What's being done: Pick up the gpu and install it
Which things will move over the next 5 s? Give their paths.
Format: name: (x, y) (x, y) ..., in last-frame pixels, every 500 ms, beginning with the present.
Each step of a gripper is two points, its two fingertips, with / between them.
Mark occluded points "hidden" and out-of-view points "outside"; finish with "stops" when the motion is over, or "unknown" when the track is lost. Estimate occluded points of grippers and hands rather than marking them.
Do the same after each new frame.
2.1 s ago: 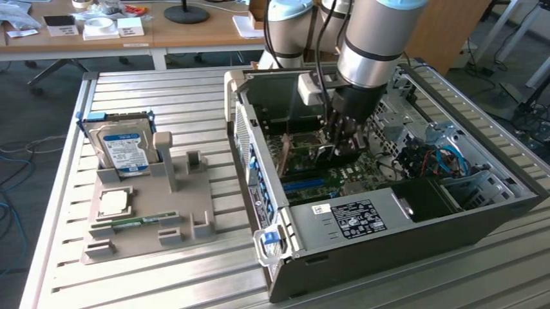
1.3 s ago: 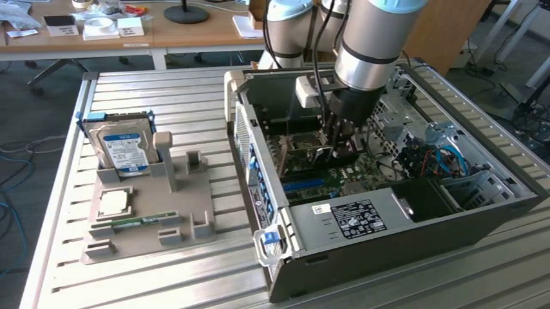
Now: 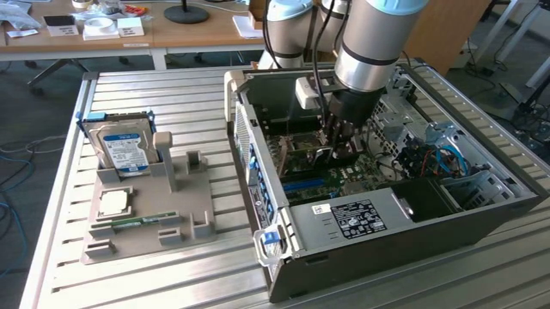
graphics card: (319, 159) (318, 159) (317, 160) (316, 162) (315, 164) (313, 165) stops
gripper: (329, 154)/(332, 161) (328, 155)/(332, 162) (328, 155)/(332, 162) (328, 156)/(331, 163) (327, 157)/(331, 164) (325, 158)/(328, 165) (322, 161)/(325, 168) stops

